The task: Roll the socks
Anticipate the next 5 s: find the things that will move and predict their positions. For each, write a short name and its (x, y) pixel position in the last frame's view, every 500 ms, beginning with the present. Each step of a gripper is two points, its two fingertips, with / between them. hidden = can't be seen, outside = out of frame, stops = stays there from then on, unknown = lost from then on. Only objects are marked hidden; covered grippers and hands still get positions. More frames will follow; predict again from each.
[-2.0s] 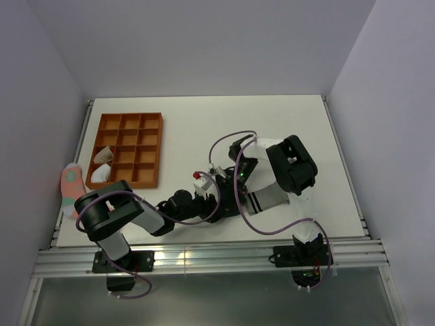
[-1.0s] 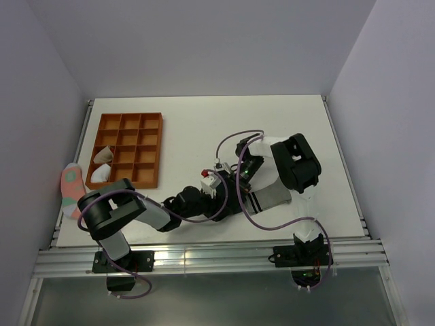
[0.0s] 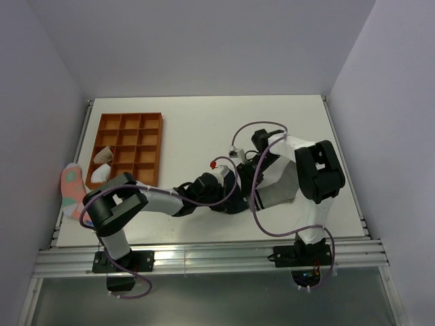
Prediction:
dark navy sock: (234, 194) (228, 194) (223, 198) (218, 206) (218, 207) (217, 207) (217, 207) (217, 207) (217, 207) (220, 208) (221, 212)
robot's left gripper: (234, 207)/(234, 207) (228, 207)/(228, 207) (223, 212)/(223, 212) (217, 222)/(217, 222) (216, 224)/(216, 224) (215, 224)/(215, 224) (214, 225)/(214, 225) (213, 225)/(213, 225) (212, 219)/(213, 219) (206, 210)/(208, 209) (205, 215)/(206, 215)
robot's right gripper: (242, 196)/(244, 194) (259, 199)/(262, 197) (275, 192)/(277, 189) (251, 199)/(252, 192) (233, 223)/(231, 216) (224, 231)/(222, 223) (222, 231)/(220, 224) (220, 227)/(219, 223) (223, 224)/(222, 222) (228, 224)/(228, 222) (229, 226)/(228, 224)

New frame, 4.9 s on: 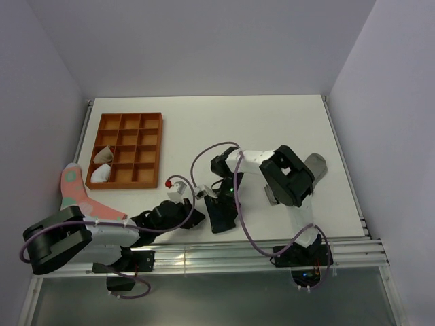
robot's left gripper: (204, 215)/(204, 215) (211, 216)/(215, 218) (221, 218)/(226, 222) (222, 219)/(226, 222) (229, 219)/(230, 220) (229, 219)/(230, 219) (225, 218)/(226, 218) (222, 218)/(222, 217) (221, 218)/(222, 218) (219, 219)/(220, 218) (214, 217)/(214, 217)
robot's right gripper: (229, 226)/(228, 225) (229, 225)/(229, 224) (229, 223)/(229, 222) (229, 223)/(229, 222) (231, 221)/(232, 218) (237, 202)/(239, 197) (242, 202)/(243, 193) (232, 224)/(229, 213) (228, 226)/(226, 217) (226, 223)/(224, 218) (222, 222)/(221, 219)

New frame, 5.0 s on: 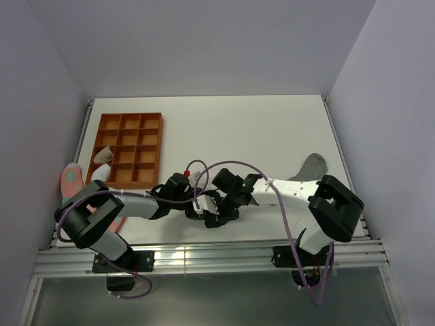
robot's left gripper: (213, 216)/(214, 216) (204, 210)/(205, 210) (202, 212)/(208, 213) (205, 213)/(211, 216) (212, 215)/(217, 219) (216, 218)/(221, 222) (217, 221)/(219, 222) (222, 219)/(222, 219) stops
robot's right gripper: (222, 222)/(221, 219) (222, 220)/(222, 218) (225, 224)/(225, 222) (225, 225)/(225, 223) (225, 224)/(226, 223) (226, 224)/(226, 223) (226, 224)/(226, 223) (229, 217)/(231, 211) (240, 205)/(241, 196) (238, 220)/(236, 208) (232, 226)/(228, 214)

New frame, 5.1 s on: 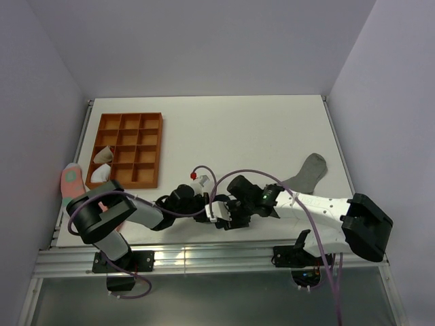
robot's left gripper: (221, 218)/(221, 218) (221, 218)/(221, 218) (214, 219)/(217, 219) (199, 212)/(203, 212) (197, 212)/(201, 213) (206, 209)/(214, 213) (215, 213)/(222, 217) (218, 217)/(223, 221) (224, 218)/(224, 218) (226, 217)/(226, 217) (223, 215)/(223, 215)
robot's right gripper: (231, 226)/(228, 214) (229, 223)/(228, 218) (226, 223)/(225, 219) (226, 222)/(225, 219) (224, 220)/(223, 218) (225, 220)/(225, 218) (226, 221)/(226, 219) (226, 221)/(226, 219) (228, 222)/(229, 218) (234, 198)/(236, 192) (246, 203)/(247, 194)

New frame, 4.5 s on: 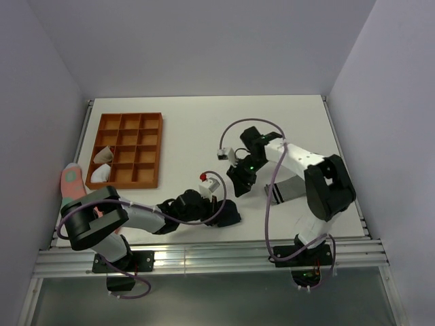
robot's left gripper: (226, 216)/(226, 216) (223, 215)/(223, 215) (224, 217)/(224, 217) (225, 218)/(225, 218) (223, 218)/(224, 218) (207, 213)/(212, 213) (195, 212)/(202, 211) (200, 207)/(209, 210) (213, 203)/(222, 209) (216, 207)/(223, 213) (217, 209)/(223, 214)
robot's right gripper: (235, 196)/(238, 190) (246, 203)/(247, 194) (238, 222)/(236, 211) (233, 227)/(230, 217) (229, 223)/(228, 218) (225, 222)/(225, 218) (225, 218)/(224, 215) (223, 216)/(223, 214) (225, 216)/(225, 214) stops

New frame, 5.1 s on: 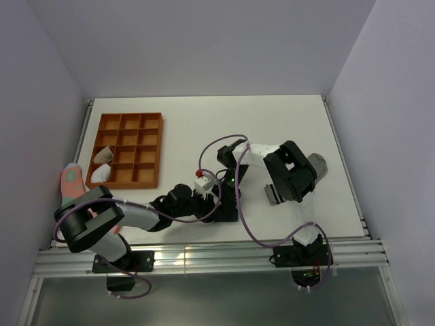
dark navy sock: (226, 210) (230, 210) (234, 208) (234, 208) (236, 209) (237, 209) (237, 209) (237, 209) (235, 208) (233, 202) (230, 195)
robot's left gripper: (219, 210)/(223, 213) (227, 211)/(227, 211) (230, 209)/(230, 209) (230, 207)/(230, 207) (232, 208)/(232, 208) (232, 208)/(232, 208) (234, 208)/(234, 208) (233, 208)/(233, 208) (228, 207)/(230, 207) (212, 197)/(216, 195) (209, 200)/(216, 195)
robot's right gripper: (228, 216)/(228, 215) (232, 217)/(233, 215) (236, 212)/(239, 207) (238, 206)/(241, 199) (247, 200)/(250, 192) (252, 210)/(252, 199) (246, 219)/(244, 206) (245, 218)/(243, 206) (240, 214)/(239, 207) (235, 211)/(235, 205) (229, 199)/(231, 194)

